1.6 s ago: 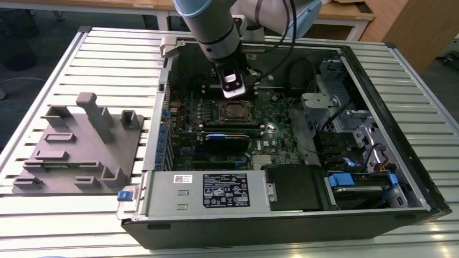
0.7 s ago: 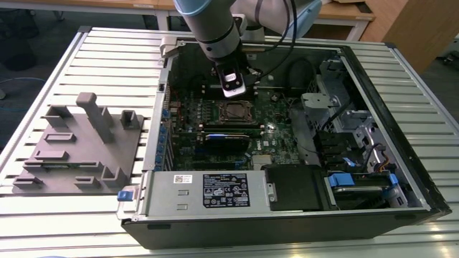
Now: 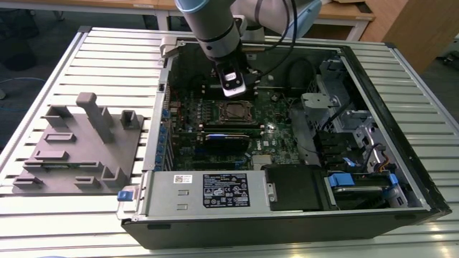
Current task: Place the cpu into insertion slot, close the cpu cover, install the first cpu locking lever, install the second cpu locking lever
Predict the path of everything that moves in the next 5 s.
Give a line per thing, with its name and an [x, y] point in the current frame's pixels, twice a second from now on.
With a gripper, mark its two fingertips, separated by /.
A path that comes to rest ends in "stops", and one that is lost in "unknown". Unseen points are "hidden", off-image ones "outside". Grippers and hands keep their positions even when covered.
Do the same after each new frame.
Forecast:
gripper: [244, 96]/[244, 96] [244, 100]/[244, 100] [242, 103]/[242, 103] [242, 103]/[242, 103] [237, 105]/[237, 105] [232, 106]/[232, 106] stops

